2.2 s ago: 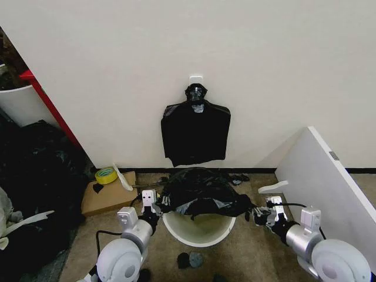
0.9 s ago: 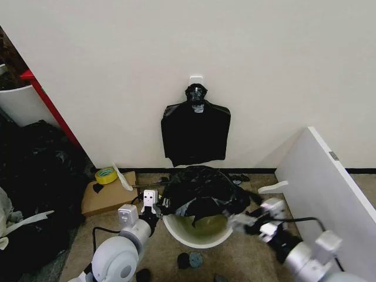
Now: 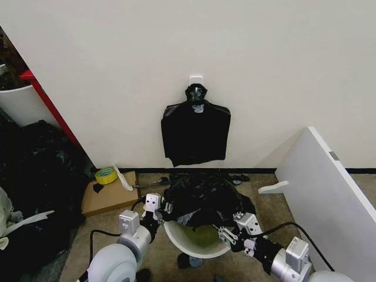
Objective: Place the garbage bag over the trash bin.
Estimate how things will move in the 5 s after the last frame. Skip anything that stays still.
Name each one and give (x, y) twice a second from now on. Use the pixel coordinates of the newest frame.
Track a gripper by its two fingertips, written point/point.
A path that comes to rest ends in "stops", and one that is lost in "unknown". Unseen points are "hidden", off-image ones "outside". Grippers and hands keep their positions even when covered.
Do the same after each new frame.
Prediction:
black garbage bag: (207, 201) (207, 200) (202, 196) (200, 197) (199, 199) (199, 207) (200, 203) (201, 200) (201, 196) stops
white round trash bin: (201, 217) (202, 216) (199, 205) (198, 201) (198, 199) (200, 203) (201, 200) (202, 198) (201, 195) stops
robot's left gripper: (174, 196)/(174, 196) (175, 196)/(175, 196) (170, 192)/(170, 192) (165, 184)/(166, 184) (167, 182)/(167, 182) (171, 185)/(171, 185) (173, 188)/(173, 188) (173, 190)/(173, 189) (172, 186)/(172, 186) (171, 188)/(171, 188) (172, 190)/(172, 190)
robot's right gripper: (218, 208)/(208, 217) (215, 214)/(215, 214) (212, 224)/(212, 224) (212, 232)/(212, 233) (203, 246)/(202, 246) (186, 263)/(186, 263) (194, 250)/(194, 250) (198, 250)/(198, 250) (204, 244)/(194, 259) (208, 236)/(191, 263) (203, 243)/(187, 273)

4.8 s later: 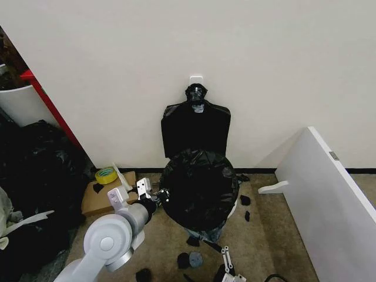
black garbage bag: (199, 193) (203, 196) (199, 194) (198, 201) (196, 207) (197, 211) (201, 213) (205, 214) (207, 218) (207, 219) (202, 213)
white round trash bin: (200, 192) (203, 196) (199, 194) (198, 200) (197, 206) (197, 210) (202, 210) (206, 211) (208, 215) (209, 216) (203, 212)
robot's left gripper: (171, 188)/(171, 188) (173, 193)/(173, 193) (171, 193)/(171, 193) (162, 187)/(163, 187) (159, 192)/(159, 192) (167, 195)/(167, 195) (174, 190)/(174, 190) (177, 190)/(177, 190) (180, 192)/(180, 192) (181, 191)/(181, 191) (176, 192)/(176, 192)
robot's right gripper: (202, 244)/(186, 276) (208, 231)/(191, 255) (209, 230)/(192, 255) (207, 237)/(191, 268) (236, 177)/(217, 198) (256, 146)/(241, 162) (245, 154)/(234, 173) (240, 161)/(229, 181) (236, 165)/(225, 184) (246, 164)/(235, 181) (256, 151)/(240, 166)

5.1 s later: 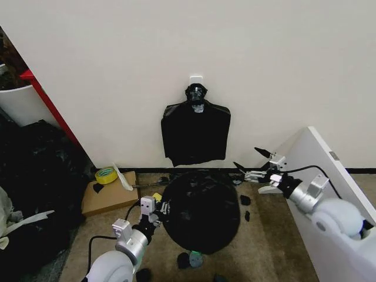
black garbage bag: (200, 211) (193, 203) (200, 206) (206, 211) (207, 213) (209, 217) (212, 220) (212, 221) (212, 219) (214, 221) (216, 223)
white round trash bin: (201, 211) (193, 203) (200, 206) (207, 211) (208, 214) (209, 216) (211, 218) (212, 218) (211, 216) (214, 218) (216, 220)
robot's left gripper: (171, 194)/(171, 194) (165, 191)/(165, 191) (174, 190)/(174, 190) (180, 193)/(180, 193) (179, 196)/(180, 196) (180, 195)/(180, 195) (183, 196)/(183, 196) stops
robot's right gripper: (252, 149)/(235, 162) (228, 167)/(215, 174) (211, 192)/(210, 192) (206, 194)/(205, 194) (209, 192)/(208, 192) (201, 205)/(201, 205) (202, 210)/(202, 210) (201, 201)/(201, 201) (200, 193)/(200, 193) (198, 203)/(198, 203) (205, 198)/(205, 198)

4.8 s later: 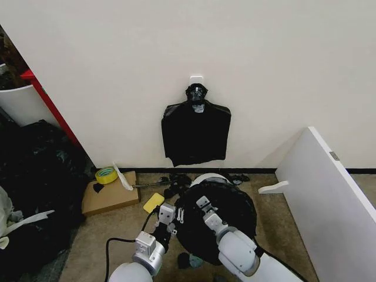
black garbage bag: (216, 222) (217, 224) (217, 225) (217, 226) (213, 223) (201, 214) (197, 213) (193, 212) (193, 210) (194, 208) (194, 207)
white round trash bin: (216, 219) (216, 221) (216, 222) (217, 223) (212, 221) (201, 215) (196, 214) (192, 213) (192, 212) (194, 211) (194, 210)
robot's left gripper: (185, 197)/(185, 197) (186, 198)/(186, 198) (186, 199)/(186, 199) (186, 200)/(186, 200) (185, 200)/(185, 200) (173, 199)/(173, 199) (174, 206)/(174, 206) (166, 210)/(166, 210) (163, 209)/(168, 208) (162, 204)/(177, 201) (150, 185)/(173, 186)
robot's right gripper: (201, 195)/(201, 195) (201, 196)/(201, 196) (203, 197)/(203, 197) (202, 197)/(202, 197) (200, 198)/(200, 198) (195, 201)/(195, 201) (208, 183)/(198, 188) (223, 178)/(198, 188) (225, 178)/(199, 188) (222, 182)/(196, 193) (240, 181)/(214, 185)

